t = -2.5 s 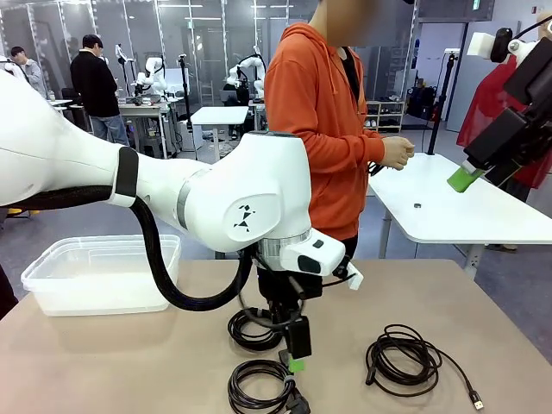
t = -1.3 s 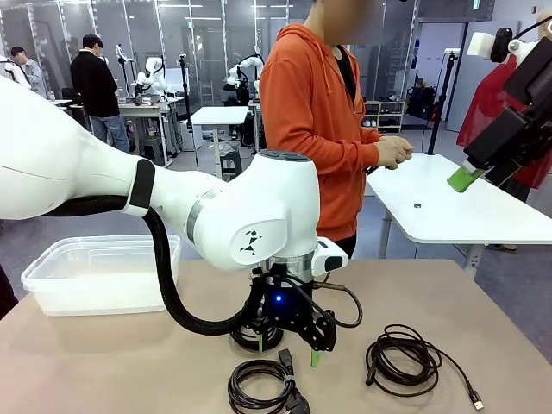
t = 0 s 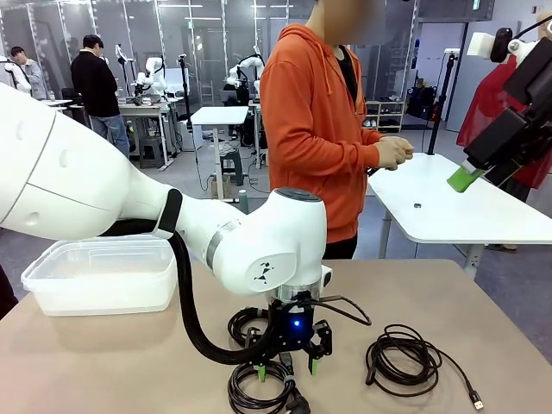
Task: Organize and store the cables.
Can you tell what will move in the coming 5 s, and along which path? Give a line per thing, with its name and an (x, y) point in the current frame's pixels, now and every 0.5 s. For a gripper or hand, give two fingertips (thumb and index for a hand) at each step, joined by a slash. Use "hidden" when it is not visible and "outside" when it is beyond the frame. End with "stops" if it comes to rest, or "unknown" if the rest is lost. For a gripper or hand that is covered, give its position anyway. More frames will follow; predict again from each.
coiled black power cord: (266, 387) (266, 387) (266, 387) (267, 389) (265, 387) (257, 376) (252, 370) (204, 332) (122, 269) (68, 231) (58, 231)
coiled black power cord: (382, 160) (383, 162) (388, 165) (395, 172) (398, 171) (389, 177) (369, 196) (367, 230) (380, 272) (387, 297) (387, 298)
hand on the left: (404, 150)/(404, 160) (405, 151)/(405, 160) (405, 158)/(408, 168) (404, 169)/(406, 177) (402, 166)/(407, 177) (386, 167)/(383, 184) (360, 184)/(354, 198) (356, 218)/(349, 229) (365, 259)/(356, 270) (355, 268)/(347, 279) (320, 241)/(316, 251)
hand on the right: (408, 146)/(411, 156) (409, 148)/(412, 158) (407, 154)/(412, 163) (396, 162)/(402, 170) (401, 162)/(410, 168) (393, 168)/(407, 172) (371, 181)/(382, 189) (363, 194)/(370, 204) (366, 205)/(371, 214) (361, 214)/(365, 223) (350, 223)/(353, 230)
robot's left gripper: (311, 372)/(265, 376) (311, 382)/(266, 386) (295, 395)/(282, 395) (292, 393)/(291, 393) (298, 391)/(288, 390) (293, 372)/(281, 370) (291, 363)/(278, 361) (284, 353)/(272, 352) (174, 263)/(163, 261) (91, 231)/(82, 228) (92, 232)/(83, 230)

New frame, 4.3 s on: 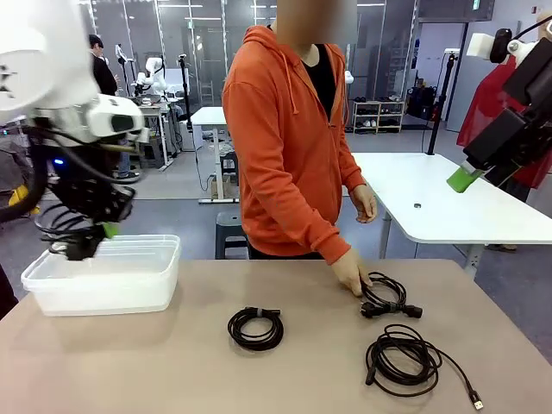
coiled black power cord: (73, 231) (61, 231) (57, 230) (51, 223) (56, 230) (71, 248) (76, 262) (91, 275) (99, 281) stops
hand on the left: (370, 284)/(360, 295) (333, 244)/(329, 254) (302, 256)/(296, 267) (289, 262)/(282, 272) (291, 255)/(285, 264) (301, 242)/(296, 249) (303, 234)/(299, 243) (329, 228)/(326, 236) (356, 253)/(358, 260) (378, 300)/(388, 306) (392, 336)/(408, 343)
hand on the right: (368, 211)/(372, 220) (351, 218)/(354, 226) (357, 230)/(362, 237) (371, 229)/(375, 235) (387, 220)/(393, 223) (406, 208)/(414, 207) (414, 204)/(423, 204) (387, 212)/(394, 215) (368, 215)/(374, 220) (359, 214)/(363, 219) (352, 212)/(355, 219)
robot's left gripper: (109, 233)/(99, 231) (91, 232)/(82, 230) (91, 233)/(82, 231) (76, 224)/(68, 222) (89, 232)/(83, 230) (98, 249)/(92, 248) (98, 265)/(91, 264) (105, 267)/(87, 266) (110, 263)/(81, 260) stops

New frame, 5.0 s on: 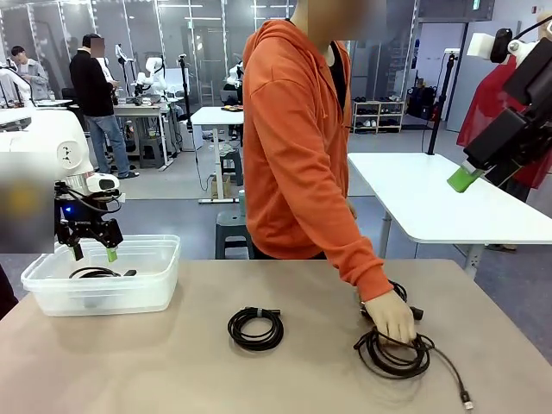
black USB cable: (401, 355) (356, 211) (330, 178) (313, 169) (280, 166) (258, 170) (264, 163) (280, 166) (289, 164) (287, 161) (290, 165)
hand on the left: (392, 336)/(408, 343) (346, 188)/(347, 199) (330, 156)/(329, 168) (315, 152)/(314, 164) (277, 160)/(271, 173) (255, 163)/(248, 178) (257, 159)/(255, 173) (269, 156)/(272, 173) (280, 148)/(277, 173) (280, 155)/(278, 169) (284, 155)/(282, 170)
hand on the right: (352, 212)/(355, 219) (375, 211)/(380, 218) (348, 190)/(349, 198) (322, 167)/(320, 176) (290, 160)/(293, 173) (267, 160)/(273, 176) (272, 151)/(273, 169) (291, 160)/(297, 176) (298, 158)/(302, 174) (293, 154)/(293, 170) (297, 158)/(296, 173)
robot's left gripper: (112, 261)/(81, 259) (112, 261)/(81, 259) (112, 261)/(81, 259) (109, 248)/(81, 243) (85, 260)/(64, 245) (75, 280)/(59, 257) (72, 285)/(57, 261) (76, 278)/(67, 247) (71, 294)/(75, 254) stops
robot's right gripper: (490, 183)/(455, 187) (490, 183)/(455, 187) (490, 183)/(455, 187) (495, 182)/(461, 185) (487, 196)/(463, 208) (460, 225)/(450, 241) (459, 227)/(449, 244) (429, 253)/(424, 272) (412, 272)/(420, 296) (404, 282)/(409, 306) (402, 283)/(407, 307)

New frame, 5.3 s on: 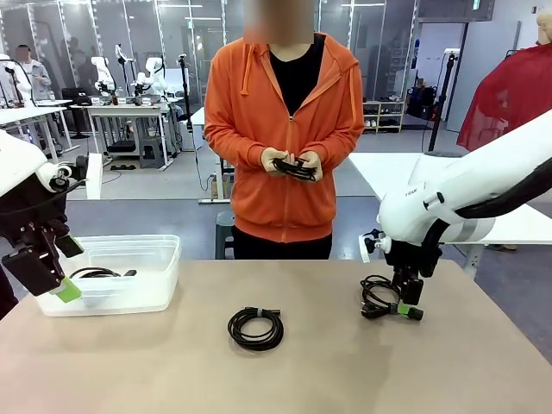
coiled black power cord: (387, 298) (387, 298) (387, 297) (387, 296) (387, 295) (381, 294) (365, 295) (362, 294) (367, 290) (371, 286) (376, 282)
black USB cable: (294, 169) (297, 166) (297, 162) (290, 156) (283, 150) (283, 154) (284, 161) (285, 164) (289, 164) (294, 165) (298, 166)
hand on the left: (287, 154)/(281, 172) (280, 161)/(278, 173) (275, 161)/(276, 170) (274, 151)/(275, 162) (273, 141)/(274, 154) (278, 144)/(276, 158) (279, 156)/(280, 169) (277, 162)/(283, 172) (283, 164)/(289, 172) (292, 165)/(297, 173) (300, 166)/(304, 174)
hand on the right: (299, 158)/(304, 174) (303, 157)/(308, 174) (309, 158)/(313, 174) (320, 164)/(318, 175) (330, 170)/(324, 177) (310, 159)/(303, 170) (293, 154)/(292, 169) (291, 154)/(294, 170) (294, 155)/(297, 171) (299, 158)/(302, 174) (304, 161)/(307, 176)
robot's right gripper: (395, 287)/(401, 312) (390, 294)/(395, 318) (391, 312)/(393, 320) (390, 311)/(390, 311) (389, 308)/(391, 313) (384, 305)/(386, 310) (370, 298)/(372, 303) (362, 300)/(365, 306) (377, 287)/(379, 294) (382, 282)/(385, 290) (381, 285)/(384, 292)

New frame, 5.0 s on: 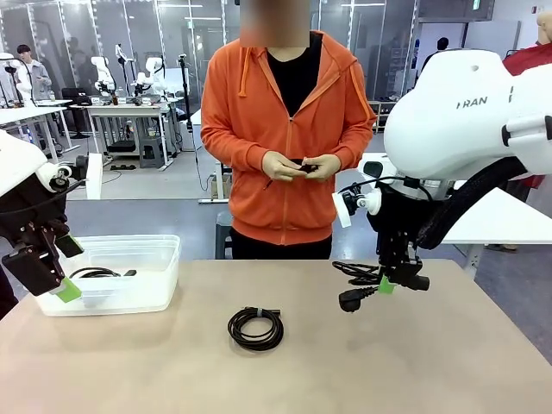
coiled black power cord: (376, 282) (343, 308) (302, 331) (277, 354) (268, 374) (268, 380) stops
black USB cable: (298, 166) (298, 166) (298, 168) (297, 168) (295, 167) (291, 162) (290, 158) (289, 159) (288, 161) stops
hand on the left: (300, 166)/(304, 174) (300, 167)/(303, 174) (300, 170)/(303, 179) (277, 182)/(280, 198) (279, 172)/(281, 188) (286, 163)/(290, 174) (286, 161)/(288, 168) (285, 160)/(286, 167) (282, 165)/(285, 172) (280, 168)/(285, 175) (278, 166)/(286, 173)
hand on the right: (304, 161)/(307, 176) (305, 167)/(307, 175) (301, 164)/(306, 174) (300, 166)/(306, 176) (300, 163)/(305, 174) (299, 156)/(301, 168) (296, 152)/(298, 164) (293, 155)/(298, 164) (291, 160)/(298, 166) stops
robot's right gripper: (381, 285)/(384, 292) (347, 309)/(349, 316) (300, 338)/(299, 346) (274, 361)/(272, 370) (268, 383)/(264, 401) (267, 372)/(260, 407) (275, 351)/(268, 390) (319, 298)/(315, 333) (414, 248)/(415, 275) (483, 222)/(484, 248) (497, 222)/(499, 252)

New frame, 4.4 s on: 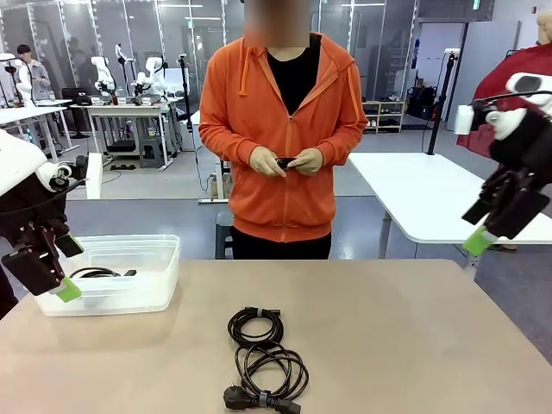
black USB cable: (287, 163) (287, 164) (287, 164) (287, 165) (288, 157) (289, 159) (291, 158) (290, 157) stops
small grey cable tie: hidden hidden hidden (281, 164) (288, 152) (292, 155) (290, 155) (291, 153) (291, 152) (292, 150) hidden
hand on the left: (280, 168)/(285, 175) (279, 167)/(286, 174) (277, 165)/(287, 172) (275, 164)/(288, 171) (285, 151)/(285, 158) (289, 152)/(285, 161) (291, 148)/(287, 161) (291, 147)/(288, 158) (291, 146)/(289, 156) stops
hand on the right: (289, 164)/(298, 168) (291, 162)/(295, 168) (294, 161)/(293, 168) (296, 160)/(291, 168) (295, 148)/(290, 155) (296, 152)/(293, 159) (294, 151)/(293, 159) (294, 150)/(292, 159) (295, 150)/(291, 159) (295, 147)/(291, 160) (292, 139)/(293, 153)
robot's left gripper: (74, 296)/(78, 255) (74, 296)/(78, 255) (74, 296)/(78, 255) (96, 306)/(107, 261) (171, 343)/(186, 296) (241, 384)/(251, 339) (260, 399)/(264, 354) (256, 408)/(259, 364) (250, 409)/(254, 367) outside/(263, 375) (265, 410)/(265, 407)
robot's right gripper: (472, 223)/(473, 248) (497, 221)/(499, 252) stops

